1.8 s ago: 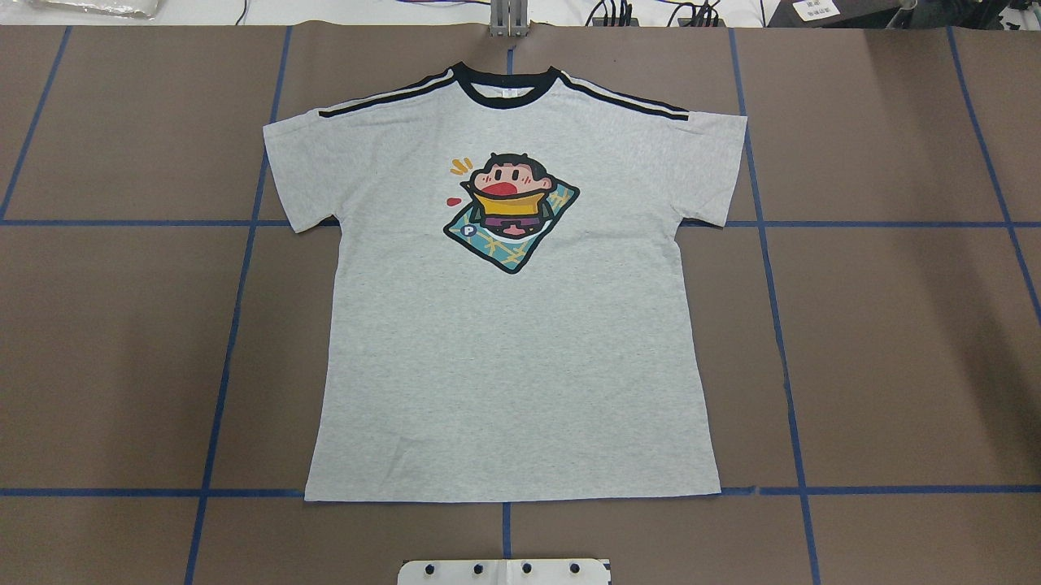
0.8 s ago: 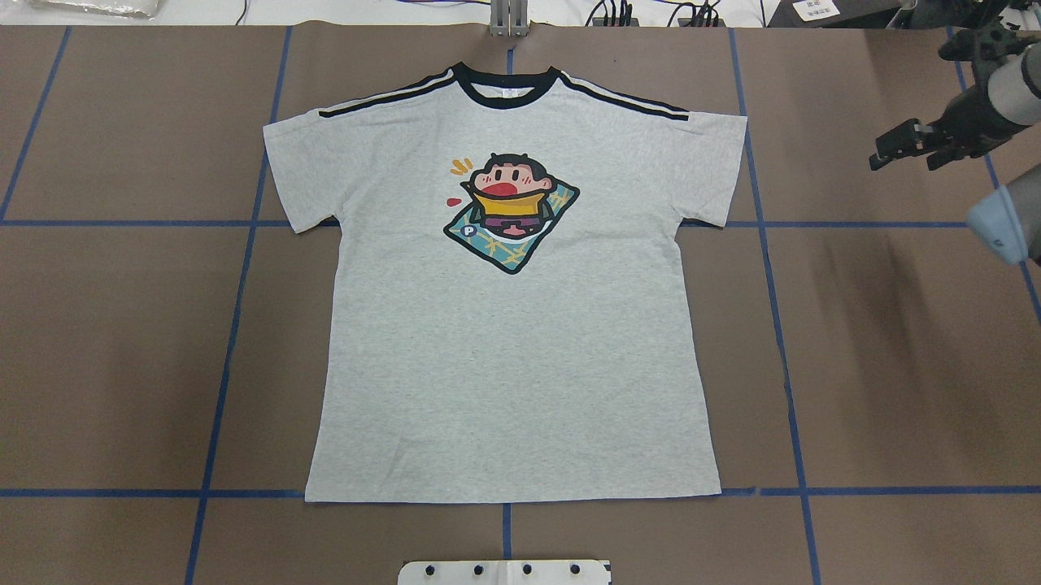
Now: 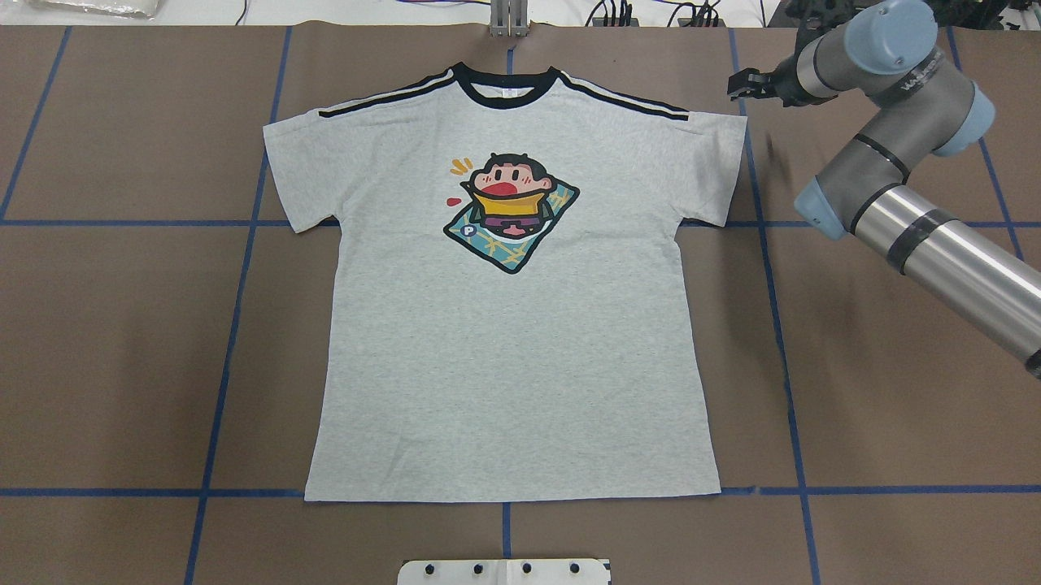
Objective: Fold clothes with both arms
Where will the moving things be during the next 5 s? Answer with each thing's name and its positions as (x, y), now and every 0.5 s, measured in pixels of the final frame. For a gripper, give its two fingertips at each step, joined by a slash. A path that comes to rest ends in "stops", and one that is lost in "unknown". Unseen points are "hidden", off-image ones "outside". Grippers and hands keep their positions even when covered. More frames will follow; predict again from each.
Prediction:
robot's right gripper: (735, 96)/(783, 101) (716, 103)/(761, 112) (723, 109)/(749, 115) (735, 115)/(754, 119) (746, 118)/(749, 119) (745, 113)/(758, 116) (731, 106)/(768, 120) (730, 108)/(759, 119) (740, 111)/(741, 111) (717, 104)/(717, 104) (639, 117)/(639, 117)

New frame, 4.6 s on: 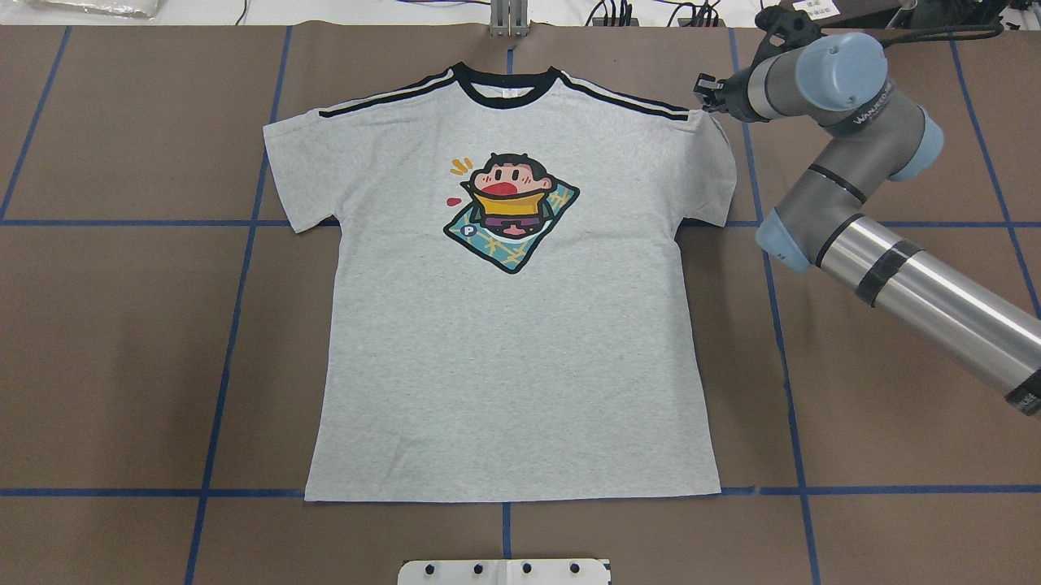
robot's left gripper: outside outside outside outside outside outside/(44, 126) (142, 123)/(192, 111) (225, 128)/(262, 118) (253, 129)/(277, 123) (260, 132)/(281, 127) (270, 131)/(274, 130)
robot's right gripper: (703, 107)/(704, 107) (625, 116)/(625, 116) (596, 111)/(596, 111) (604, 108)/(604, 108) (575, 87)/(602, 103) (559, 77)/(608, 107) (604, 100)/(656, 131) (631, 111)/(683, 142) stops

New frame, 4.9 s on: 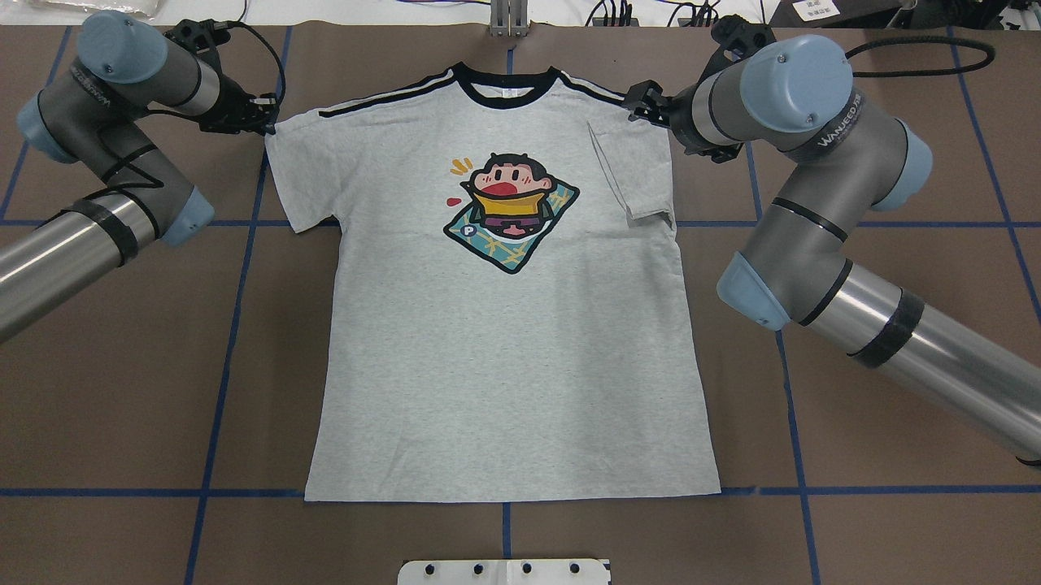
robot's left gripper: (268, 132)/(274, 131) (291, 116)/(291, 116) (352, 118)/(352, 118) (393, 115)/(393, 115) (407, 108)/(408, 107) (405, 113)/(422, 107) (398, 125)/(424, 114) (350, 179)/(380, 166) (331, 201)/(364, 186) stops
robot's right gripper: (634, 116)/(686, 147) (634, 115)/(686, 145) (635, 115)/(686, 145) (638, 117)/(689, 147) (639, 118)/(690, 149) (641, 119)/(692, 150) (642, 153)/(697, 184) (660, 281)/(718, 315) (683, 374)/(734, 409) (689, 436)/(738, 477) (689, 462)/(733, 498)

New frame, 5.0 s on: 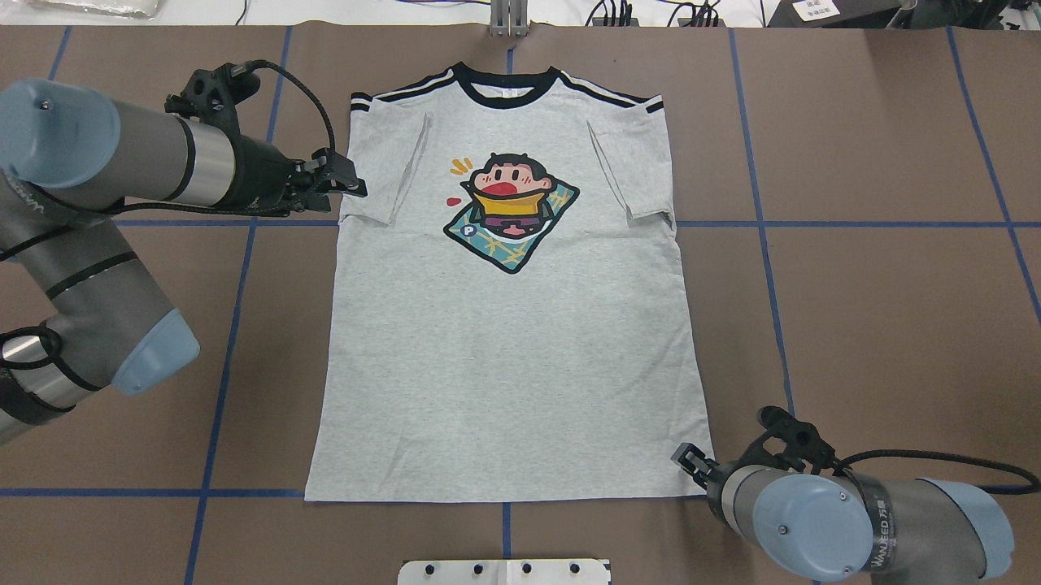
robot's left gripper: (331, 203)/(365, 189) (330, 207)/(364, 192) (334, 212)/(368, 197) (333, 315)/(369, 295) (297, 449)/(342, 424) (292, 488)/(335, 463) (293, 496)/(331, 475) (294, 501)/(329, 482) (298, 504)/(329, 487) (301, 508)/(327, 494) (312, 504)/(317, 501)
robot's right gripper: (689, 463)/(732, 498) (691, 474)/(724, 502) (707, 486)/(709, 488) (710, 492)/(711, 493) (707, 505)/(709, 506) (706, 506)/(707, 508) stops

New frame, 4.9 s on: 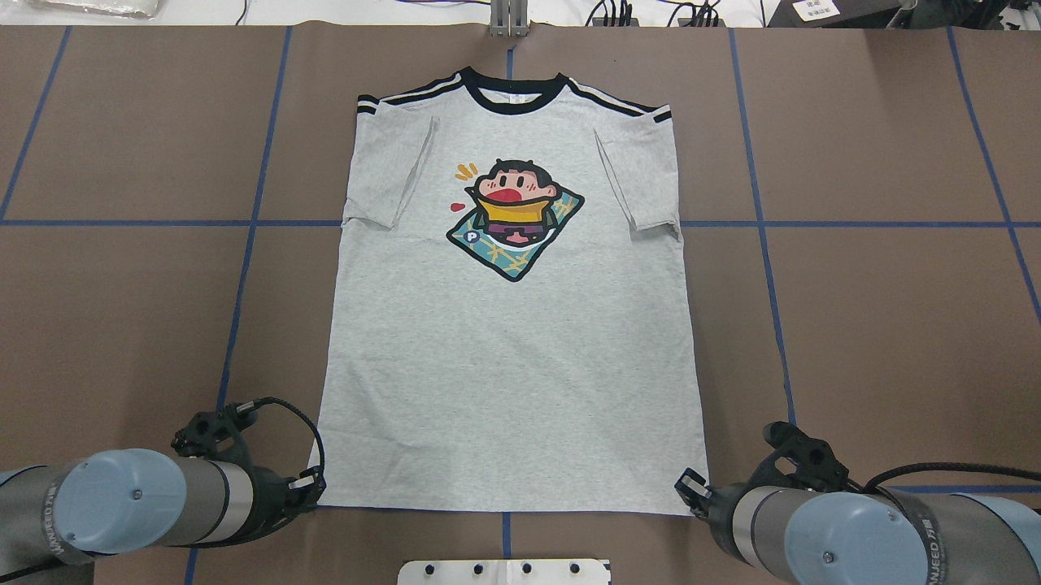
grey printed T-shirt: (512, 302) (514, 318) (516, 333) (517, 325) (515, 291) (513, 255) (511, 223) (509, 216) (509, 210) stops
robot's left gripper: (306, 506)/(321, 499) (328, 509)/(329, 508) (338, 553)/(339, 552) (338, 523)/(339, 522) (358, 345)/(360, 344) (346, 237)/(347, 236) (335, 185)/(336, 185) (338, 155)/(339, 155) (337, 139)/(338, 138) stops
robot's right gripper: (698, 507)/(700, 508) (699, 508)/(701, 509) (711, 543)/(712, 544) (713, 492)/(714, 493) (699, 341)/(700, 342) (683, 214)/(685, 215) (678, 144)/(679, 145) (663, 132)/(664, 133) (669, 131)/(670, 132) stops

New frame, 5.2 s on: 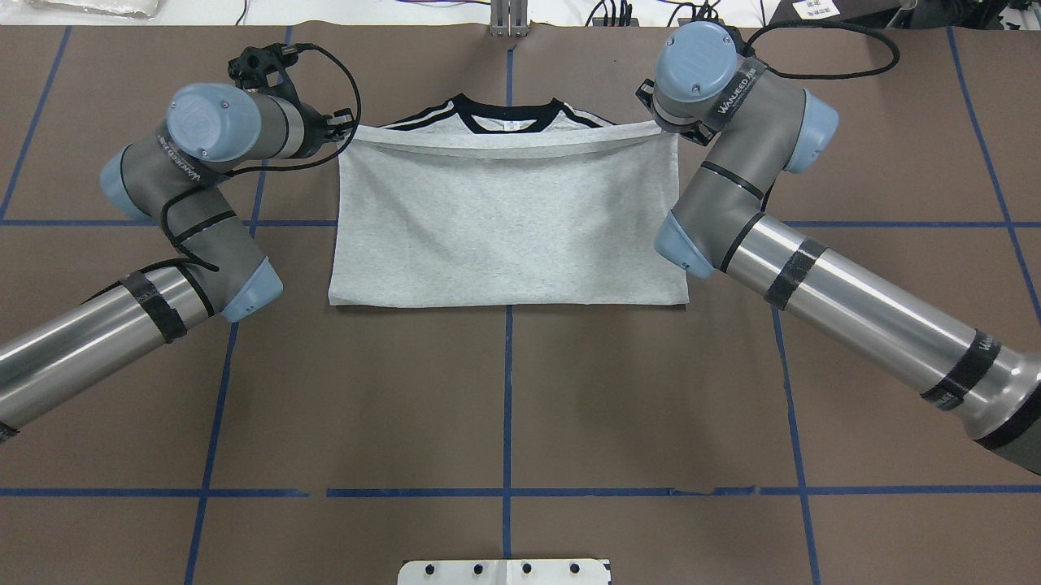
robot's left gripper: (338, 135)/(340, 135) (316, 131)/(344, 121) stops
robot's right gripper: (670, 124)/(673, 126) (658, 93)/(690, 119) (662, 161)/(699, 194) (657, 234)/(696, 270) (656, 261)/(693, 294) (670, 280)/(692, 299) (685, 309)/(685, 309) (693, 334)/(694, 335) (671, 293)/(693, 312) (663, 269)/(692, 293) (666, 268)/(687, 286)

